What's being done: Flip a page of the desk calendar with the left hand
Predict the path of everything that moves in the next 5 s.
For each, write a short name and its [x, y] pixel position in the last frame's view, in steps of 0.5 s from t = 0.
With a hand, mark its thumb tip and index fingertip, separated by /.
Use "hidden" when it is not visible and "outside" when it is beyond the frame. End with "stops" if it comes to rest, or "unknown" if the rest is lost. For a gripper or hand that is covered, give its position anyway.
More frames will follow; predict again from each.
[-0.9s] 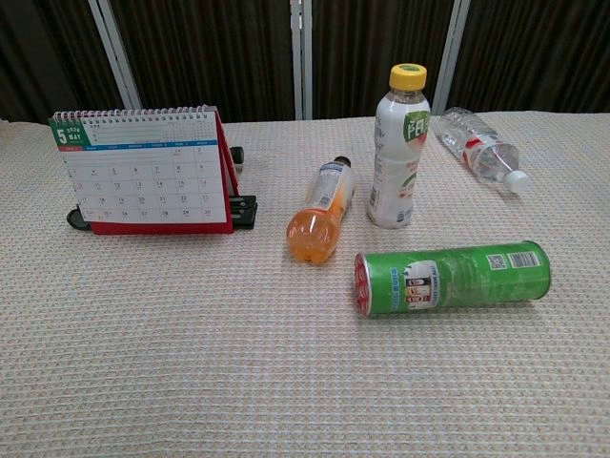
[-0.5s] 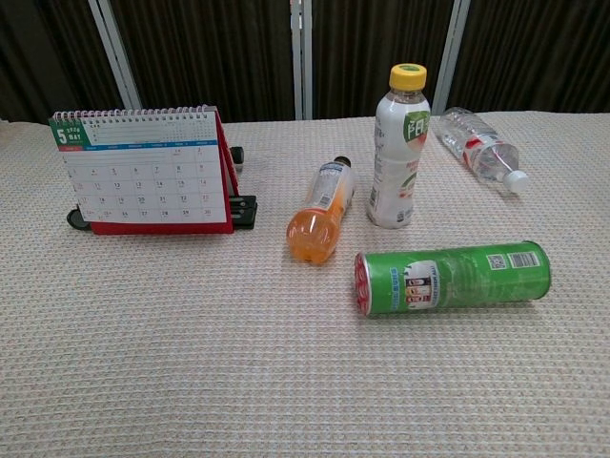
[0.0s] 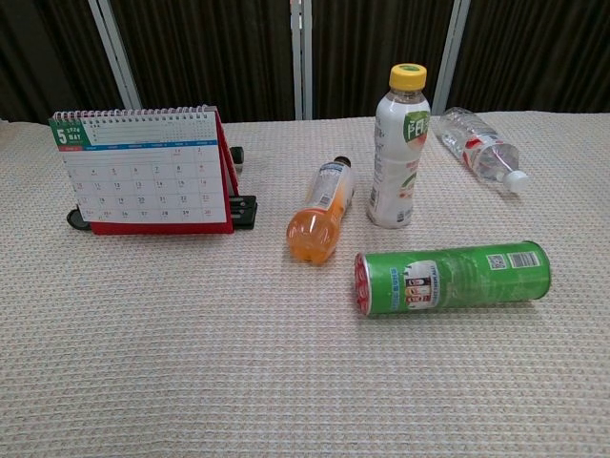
May calendar page: [142, 168] [142, 168] [142, 168] [144, 168] [152, 166] [141, 134] [147, 73] [152, 84] [164, 94] hidden hidden
left hand: outside [32, 191]/[0, 263] [57, 201]/[25, 270] [80, 210]/[52, 276] [111, 204]/[86, 265] [131, 183]/[97, 231] [100, 67]/[93, 115] [104, 59]/[92, 134] [111, 88]/[95, 167] [114, 82]/[102, 161] [52, 39]/[44, 146]

